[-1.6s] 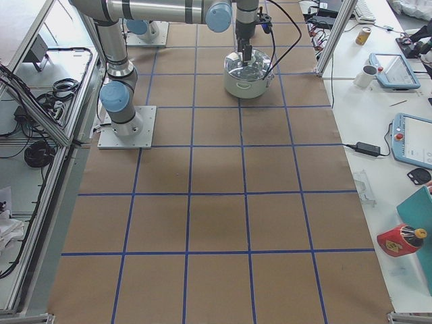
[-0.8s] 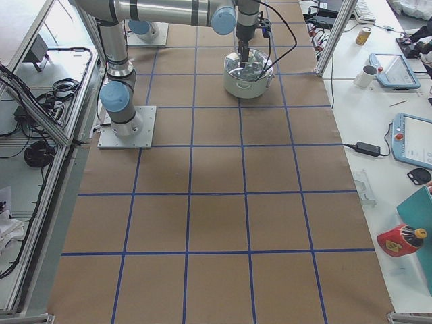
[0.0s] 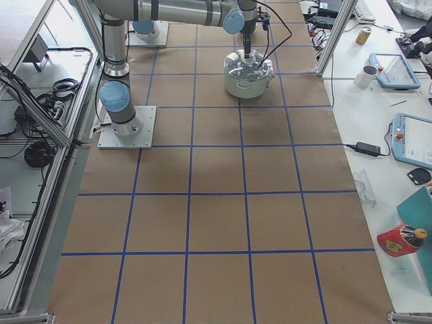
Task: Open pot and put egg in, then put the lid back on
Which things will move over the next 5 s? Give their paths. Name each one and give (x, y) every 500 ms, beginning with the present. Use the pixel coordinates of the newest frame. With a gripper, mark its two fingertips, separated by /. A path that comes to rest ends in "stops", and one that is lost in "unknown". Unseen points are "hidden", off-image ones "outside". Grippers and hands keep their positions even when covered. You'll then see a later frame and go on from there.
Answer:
glass pot lid: (248, 64) (248, 64) (248, 64) (248, 64) (248, 64) (250, 62) (254, 67) (260, 80) (264, 89) stops
robot's left gripper: outside (247, 2)/(249, 10) (247, 14)/(250, 22) (245, 19)/(249, 27) (245, 22)/(248, 30) (245, 24)/(248, 32) (245, 26)/(247, 33) (245, 28)/(247, 32) (247, 21)/(249, 25) (250, 4)/(252, 9) (252, 10)/(253, 15)
robot's right gripper: (245, 46)/(246, 58) (246, 50)/(247, 62) (248, 52)/(249, 63) (248, 53)/(249, 62) (249, 55)/(249, 62) (250, 52)/(251, 59) (254, 53)/(256, 60) (259, 69)/(262, 76) (262, 78)/(266, 86) stops

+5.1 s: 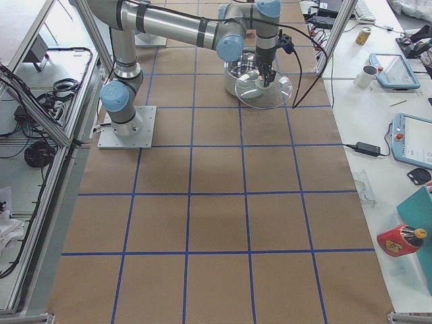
robot's left gripper: (251, 15)/(251, 20) (246, 36)/(246, 41) (251, 51)/(251, 56) (250, 62)/(249, 67) (247, 67)/(246, 72) (246, 70)/(245, 75) (245, 71)/(245, 76) (244, 71)/(244, 77) (245, 68)/(244, 76) (248, 57)/(247, 66) (253, 31)/(252, 40)

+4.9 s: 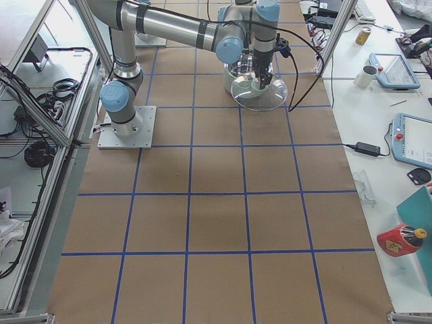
glass pot lid: (259, 92) (255, 82) (250, 72) (246, 63) stops
robot's left gripper: (251, 40)/(250, 49) (257, 4)/(258, 12) outside outside outside outside stops
robot's right gripper: (257, 80)/(261, 87) (252, 64)/(255, 72) (249, 51)/(250, 58) (246, 54)/(247, 60) stops

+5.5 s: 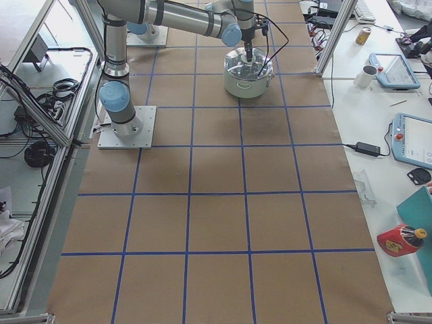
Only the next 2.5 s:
robot's right gripper: (249, 55)/(250, 61) (249, 55)/(249, 62) (247, 52)/(249, 63) (242, 45)/(243, 57) (241, 44)/(242, 56) (239, 49)/(241, 61)

